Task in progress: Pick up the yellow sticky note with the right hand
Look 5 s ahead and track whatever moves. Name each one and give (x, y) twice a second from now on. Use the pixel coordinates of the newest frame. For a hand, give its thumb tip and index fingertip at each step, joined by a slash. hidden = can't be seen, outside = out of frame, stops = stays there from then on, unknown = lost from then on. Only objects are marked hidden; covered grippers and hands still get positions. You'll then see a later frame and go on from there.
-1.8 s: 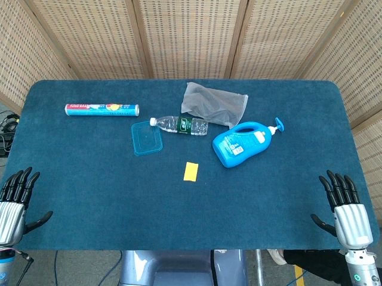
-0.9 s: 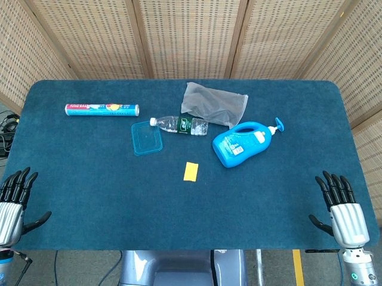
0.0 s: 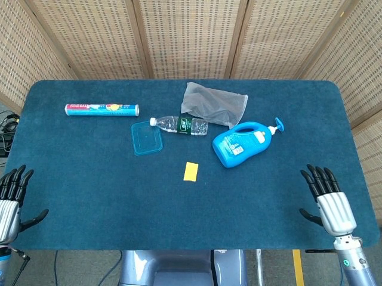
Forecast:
left hand: (48, 210)/(33, 170) (44, 207)/(27, 167) (42, 207)/(25, 167) (42, 206)/(24, 165) (42, 205)/(23, 164) (40, 204)/(22, 163) (40, 204)/(21, 163) stops
right hand: (300, 210)/(301, 171) (263, 202)/(252, 164) (218, 210)/(200, 173) (199, 200)/(185, 165) (185, 192)/(173, 158) (185, 188)/(175, 155) (186, 187)/(176, 154) (188, 183)/(180, 151) (190, 179)/(181, 147) (189, 179)/(178, 149) (189, 181)/(179, 156)

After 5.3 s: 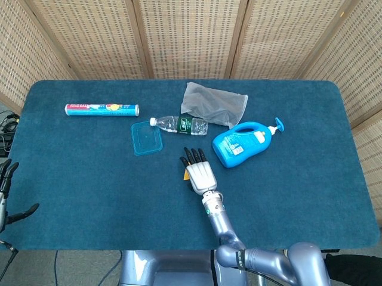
yellow sticky note: (191, 171) (191, 171) (191, 170) (191, 170) (192, 169) (191, 170) (190, 168) (188, 162) (192, 153) (210, 148) (237, 164)
right hand: (190, 181)/(181, 158) (189, 180)/(182, 155) (190, 178)/(186, 161) (190, 178)/(189, 170) (191, 176)/(190, 172) (191, 175)/(190, 172) (190, 173)/(188, 170) (187, 166)/(186, 163) (192, 158)/(191, 155) (210, 154)/(210, 151) (240, 171)/(241, 168)

